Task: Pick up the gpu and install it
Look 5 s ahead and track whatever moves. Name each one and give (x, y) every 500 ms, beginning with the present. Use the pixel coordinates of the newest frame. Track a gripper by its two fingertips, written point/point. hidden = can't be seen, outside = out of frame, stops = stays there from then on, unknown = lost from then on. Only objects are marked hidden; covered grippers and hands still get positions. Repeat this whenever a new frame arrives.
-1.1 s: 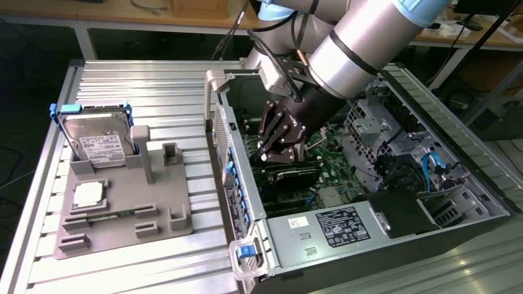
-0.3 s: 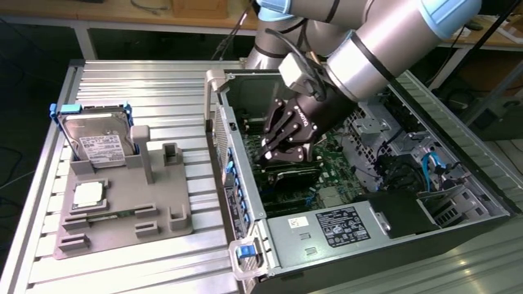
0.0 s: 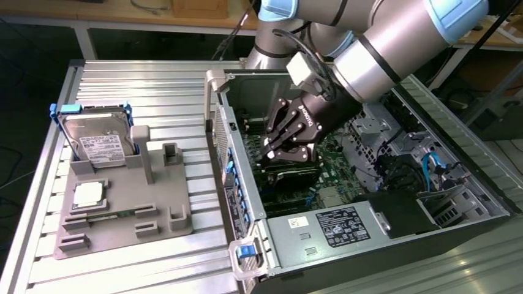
gripper: (259, 160)/(259, 160) (261, 161)/(261, 162) (260, 165)/(260, 165) (262, 164)/(262, 164) (261, 164)/(261, 164) (256, 168)/(256, 168) (252, 166)/(252, 166) stops

